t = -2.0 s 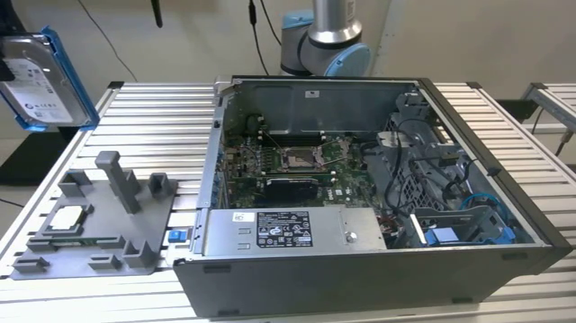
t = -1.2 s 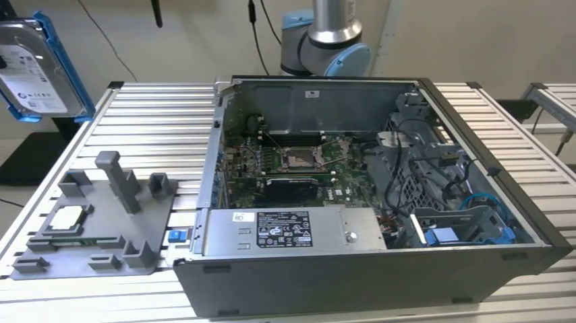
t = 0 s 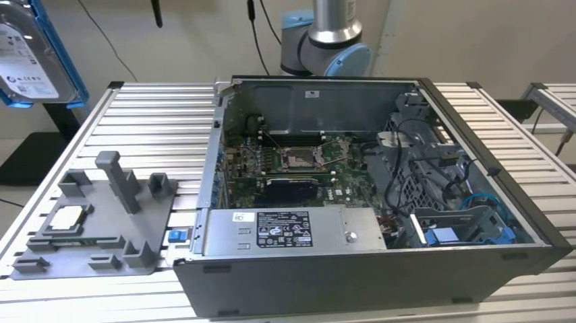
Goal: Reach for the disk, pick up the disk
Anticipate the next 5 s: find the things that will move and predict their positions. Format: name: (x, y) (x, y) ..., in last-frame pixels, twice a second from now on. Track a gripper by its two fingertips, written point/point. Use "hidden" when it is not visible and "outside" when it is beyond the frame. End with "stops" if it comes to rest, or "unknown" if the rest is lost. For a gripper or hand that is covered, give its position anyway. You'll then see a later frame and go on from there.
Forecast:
hard disk in blue caddy: (27, 54) (23, 46) (18, 38) (15, 32) (13, 28) (13, 28) (13, 28) (16, 28) (21, 28) (27, 28) (31, 28)

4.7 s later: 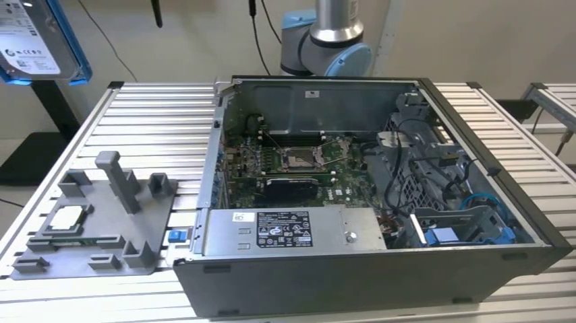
hard disk in blue caddy: (29, 28) (33, 28) (38, 28) (41, 28) (42, 28) (43, 28) (54, 28) (72, 28) (87, 28) (103, 28) (121, 28)
gripper: outside outside (1, 14)/(1, 14) (4, 15)/(4, 15) (4, 14)/(4, 14) (6, 15)/(6, 15) (16, 15)/(16, 15) (34, 15)/(34, 15) (54, 15)/(54, 15) (71, 15)/(71, 15) (88, 15)/(88, 15)

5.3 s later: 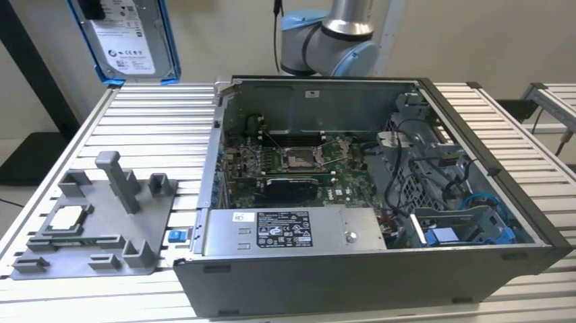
hard disk in blue caddy: (131, 28) (145, 28) (161, 28) (178, 28) (195, 28) (210, 28) (226, 28) (241, 28) (256, 28) (271, 28) (285, 28)
gripper: (99, 16)/(99, 16) (117, 16)/(117, 16) (135, 16)/(135, 16) (153, 16)/(153, 16) (171, 16)/(171, 16) (188, 17)/(188, 17) (205, 17)/(205, 17) (221, 17)/(221, 17) (237, 17)/(237, 17) (253, 18)/(253, 18) (268, 18)/(268, 18)

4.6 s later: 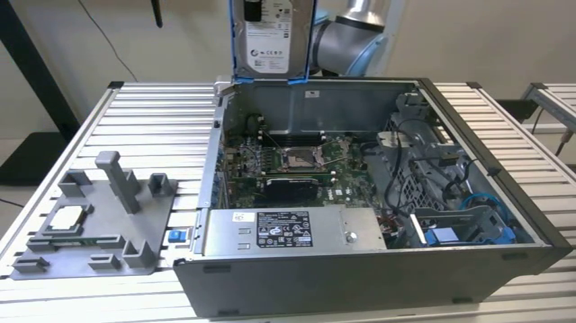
hard disk in blue caddy: (274, 28) (288, 28) (302, 28) (316, 28) (328, 28) (341, 28) (353, 28) (365, 28) (373, 28) (381, 29) (389, 30)
gripper: (256, 18)/(256, 18) (271, 18)/(271, 18) (287, 18)/(287, 18) (301, 18)/(301, 18) (314, 18)/(314, 18) (327, 19)/(327, 19) (340, 19)/(340, 19) (351, 19)/(351, 19) (360, 20)/(360, 20) (367, 21)/(367, 21) (375, 22)/(375, 22)

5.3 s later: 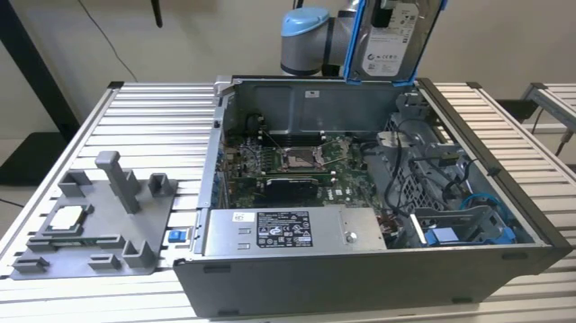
hard disk in blue caddy: (393, 30) (402, 33) (411, 34) (418, 35) (419, 35) (420, 35) (420, 36) (423, 38) (427, 40) (434, 46) (438, 48)
gripper: (379, 24)/(379, 24) (388, 26)/(388, 26) (396, 27)/(396, 27) (403, 28)/(403, 28) (403, 28)/(403, 28) (404, 29)/(404, 29) (404, 29)/(404, 29) (405, 30)/(405, 30) (410, 34)/(410, 34) (416, 39)/(416, 39) (418, 42)/(418, 42)

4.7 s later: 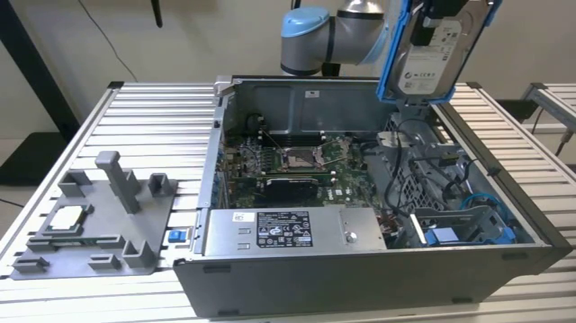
hard disk in blue caddy: (437, 48) (438, 48) (439, 49) (440, 50) (443, 53) (448, 57) (454, 61) (460, 66) (467, 72) (473, 78) (479, 85)
gripper: (418, 42)/(418, 42) (418, 42)/(418, 42) (418, 42)/(418, 42) (419, 43)/(419, 43) (423, 47)/(423, 47) (427, 51)/(427, 51) (432, 56)/(432, 56) (438, 62)/(438, 62) (444, 68)/(444, 68) (450, 74)/(450, 74) (455, 80)/(455, 80)

